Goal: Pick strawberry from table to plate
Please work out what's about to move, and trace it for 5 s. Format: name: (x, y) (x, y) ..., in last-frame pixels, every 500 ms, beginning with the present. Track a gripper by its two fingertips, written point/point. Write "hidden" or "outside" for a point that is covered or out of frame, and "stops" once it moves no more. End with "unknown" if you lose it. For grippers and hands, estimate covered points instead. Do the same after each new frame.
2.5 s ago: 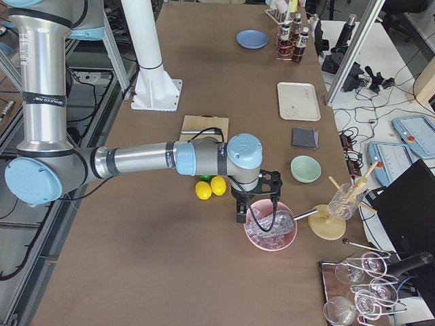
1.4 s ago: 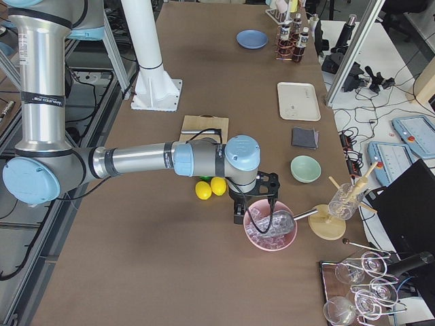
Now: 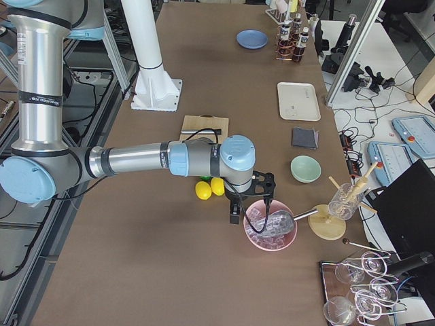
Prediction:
robot's left gripper: outside outside outside outside outside/(255, 0) (257, 9)/(254, 14) (253, 22)/(250, 26) (250, 27)/(247, 32) (248, 30)/(245, 34) (247, 32)/(245, 35) (247, 34)/(246, 34)
robot's right gripper: (238, 195)/(236, 219) (238, 194)/(235, 219) (238, 194)/(236, 218) (241, 189)/(239, 214) (247, 179)/(246, 202) (254, 166)/(252, 188) (256, 156)/(253, 177) (255, 153)/(253, 173) stops

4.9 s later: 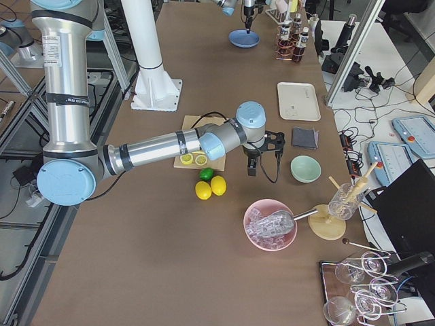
blue plate: (244, 39) (247, 42) (249, 46) (248, 55) (243, 68) (237, 81) (234, 90) stops
robot's left gripper: (246, 34)/(246, 34) (250, 33)/(250, 33) (253, 34)/(253, 34) (247, 52)/(247, 52) (240, 71)/(240, 71) (234, 79)/(234, 79) (232, 80)/(232, 80) (234, 77)/(234, 79) (235, 73)/(236, 77) (235, 70)/(236, 73) (235, 68)/(236, 71)
robot's right gripper: (256, 153)/(253, 173) (257, 150)/(255, 170) (260, 146)/(259, 165) (261, 136)/(260, 153) (259, 131)/(258, 148) (252, 128)/(251, 144) (246, 128)/(244, 143) (245, 129)/(243, 142) (246, 134)/(245, 147) (245, 133)/(243, 146) (243, 133)/(241, 145)

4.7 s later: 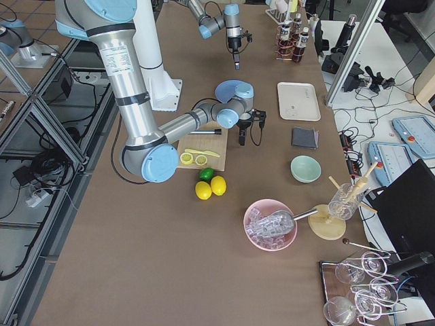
red strawberry: hidden hidden (245, 132) (241, 119) (236, 102) (234, 97) (233, 93) stops
robot's left gripper: (235, 68)/(236, 72) (235, 68)/(236, 71) (235, 67)/(235, 71) (238, 58)/(237, 61) (247, 39)/(242, 43) (248, 23)/(244, 28) (249, 12)/(246, 18) (249, 9)/(246, 15) stops
robot's right gripper: (244, 132)/(242, 145) (242, 137)/(241, 143) (245, 134)/(244, 138) (246, 113)/(245, 117) (237, 98)/(236, 103) (229, 92)/(228, 97) (230, 88)/(229, 92) (233, 91)/(233, 95) (233, 92)/(232, 96) (231, 94)/(230, 98) (232, 90)/(230, 99)

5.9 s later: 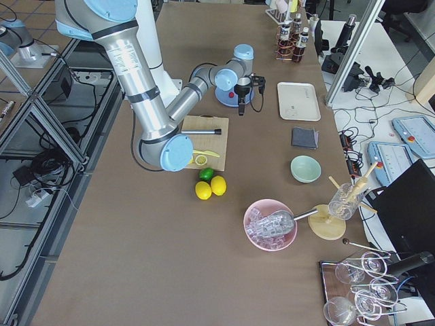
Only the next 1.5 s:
robot's right gripper: (241, 102)/(241, 115) (245, 139)/(249, 154) (251, 179)/(256, 199) (246, 208)/(251, 232)

